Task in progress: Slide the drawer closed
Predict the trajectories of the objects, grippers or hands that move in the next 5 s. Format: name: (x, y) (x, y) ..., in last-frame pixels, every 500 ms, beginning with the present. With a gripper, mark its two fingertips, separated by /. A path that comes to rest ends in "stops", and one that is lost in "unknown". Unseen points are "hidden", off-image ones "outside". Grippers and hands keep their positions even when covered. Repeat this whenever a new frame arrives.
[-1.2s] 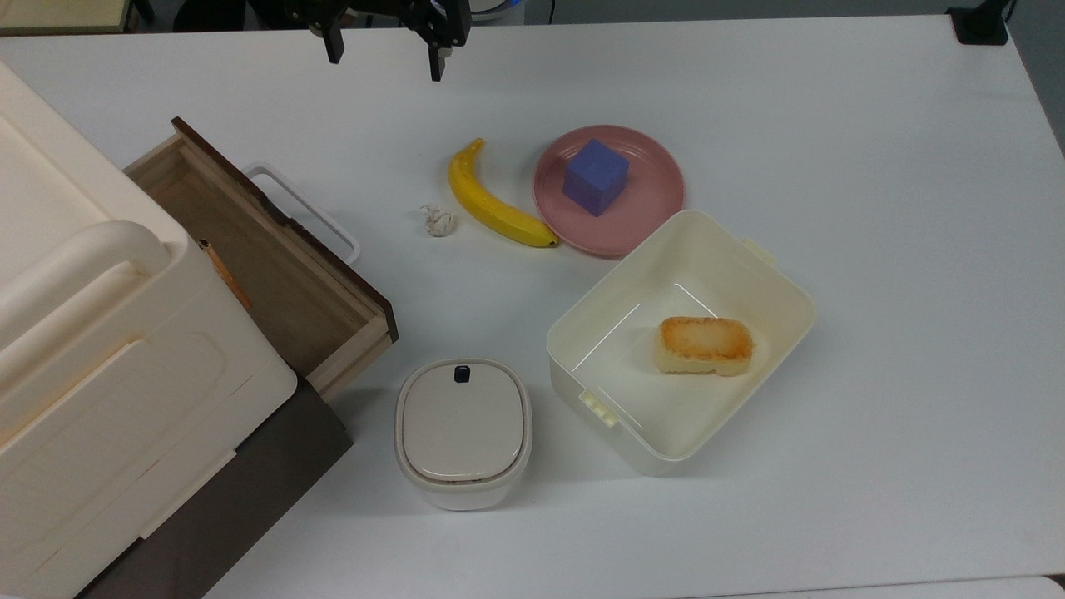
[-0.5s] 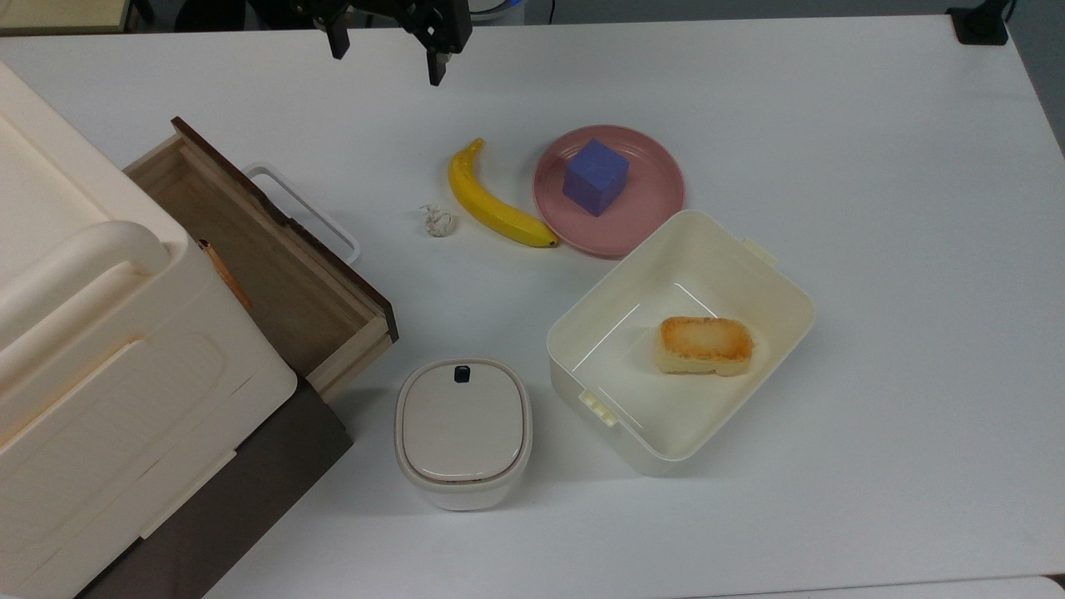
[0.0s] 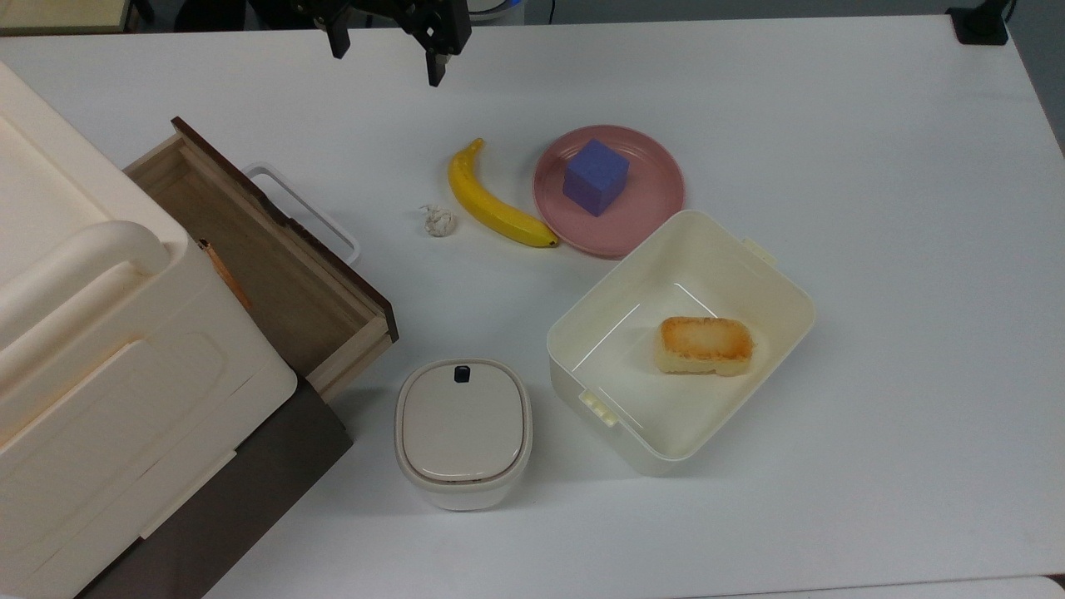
wooden drawer with white handle: (238, 271) (238, 271) (238, 271) (238, 271) (238, 271) (238, 271) (238, 271) (219, 285) (168, 322) (150, 336) (150, 336)
gripper: (346, 56)/(433, 81) (353, 27)/(439, 52) (362, 34)/(423, 51) (379, 41)/(412, 50) (399, 49)/(401, 49) (400, 118)/(401, 118) (386, 169)/(386, 169) (335, 242)/(336, 242) (248, 274)/(249, 275) (235, 274)/(235, 274) (294, 174)/(294, 175)

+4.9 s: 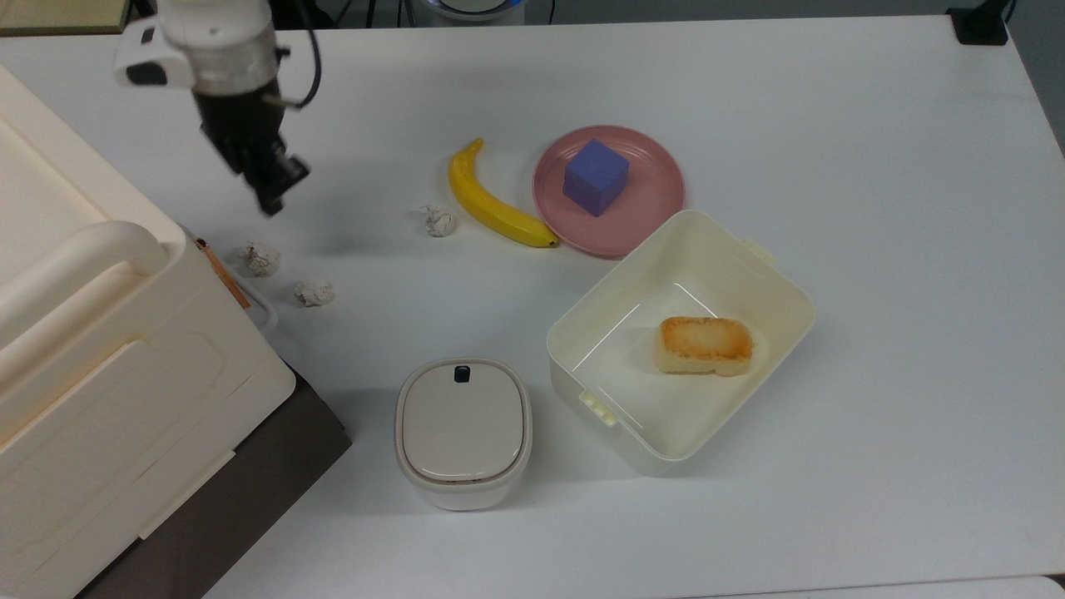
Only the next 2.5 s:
gripper: (273, 209)/(274, 209) (345, 68)/(346, 69) (371, 46)/(382, 48) (318, 47)/(406, 35) (309, 31)/(404, 19) (317, 14)/(405, 29)

